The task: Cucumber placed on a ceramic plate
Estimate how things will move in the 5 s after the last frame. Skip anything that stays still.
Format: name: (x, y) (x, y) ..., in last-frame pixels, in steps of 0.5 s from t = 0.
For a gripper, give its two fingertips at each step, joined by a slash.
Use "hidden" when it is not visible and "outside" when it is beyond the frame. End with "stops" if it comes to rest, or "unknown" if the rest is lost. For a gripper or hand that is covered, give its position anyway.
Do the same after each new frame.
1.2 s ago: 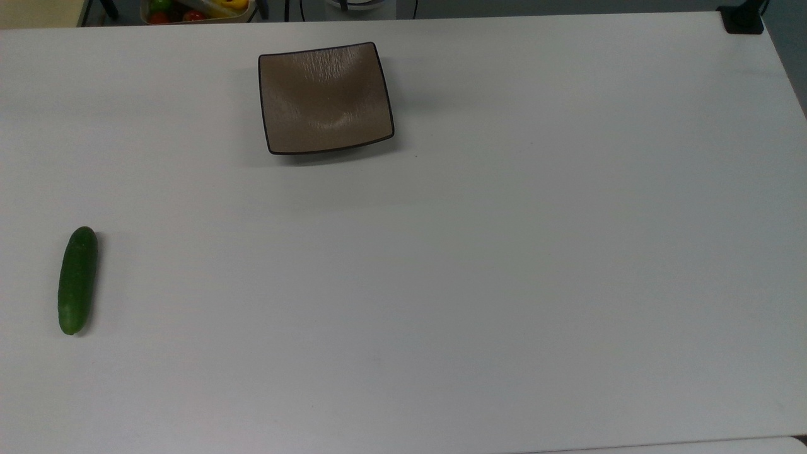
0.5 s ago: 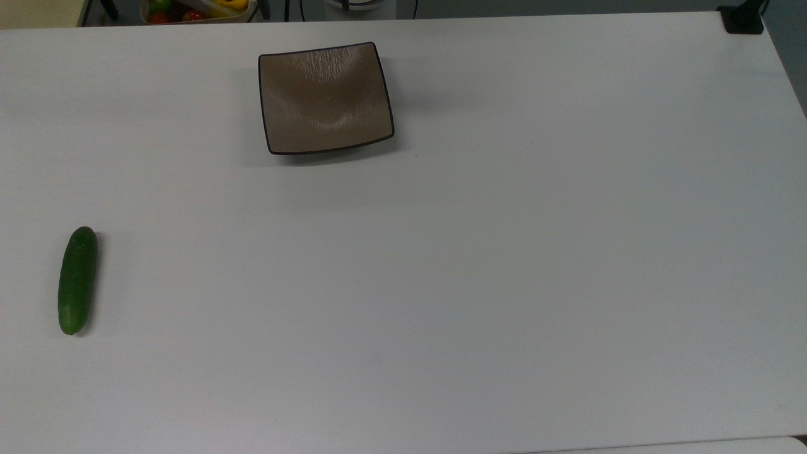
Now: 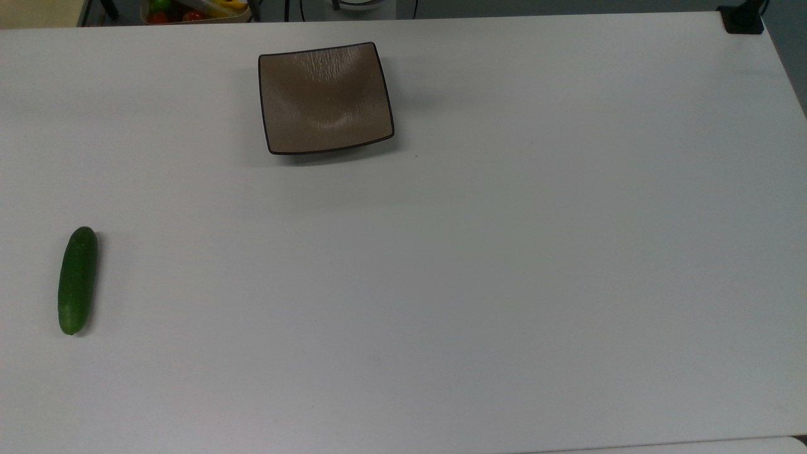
green cucumber: (77, 280) (77, 280) (77, 280) (77, 280) (77, 280) (77, 280) (77, 280) (75, 283) (83, 264) (151, 199) (226, 137)
gripper: (259, 15)/(331, 5) (186, 60)/(261, 58) (96, 128)/(169, 138) (40, 186)/(106, 203) (30, 234)/(92, 252) (49, 259)/(107, 276) (59, 265)/(109, 280) (69, 272)/(97, 280) (60, 260)/(90, 268) (137, 188)/(168, 191) (220, 109)/(250, 105)

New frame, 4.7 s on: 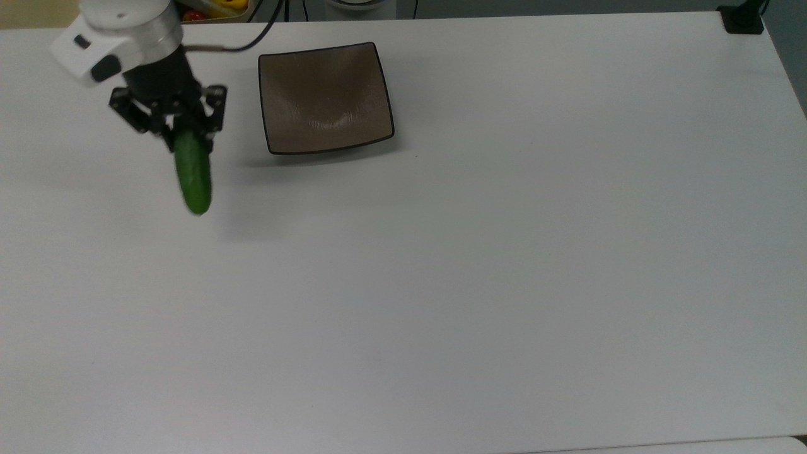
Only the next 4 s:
green cucumber: (192, 163) (251, 119) (298, 99) (314, 98) stops
gripper: (176, 148)/(208, 147) (243, 96)/(272, 92) (280, 86)/(307, 81) (299, 85)/(325, 78) (290, 84)/(333, 73) (279, 60)/(337, 48) outside outside (266, 28)/(338, 26)

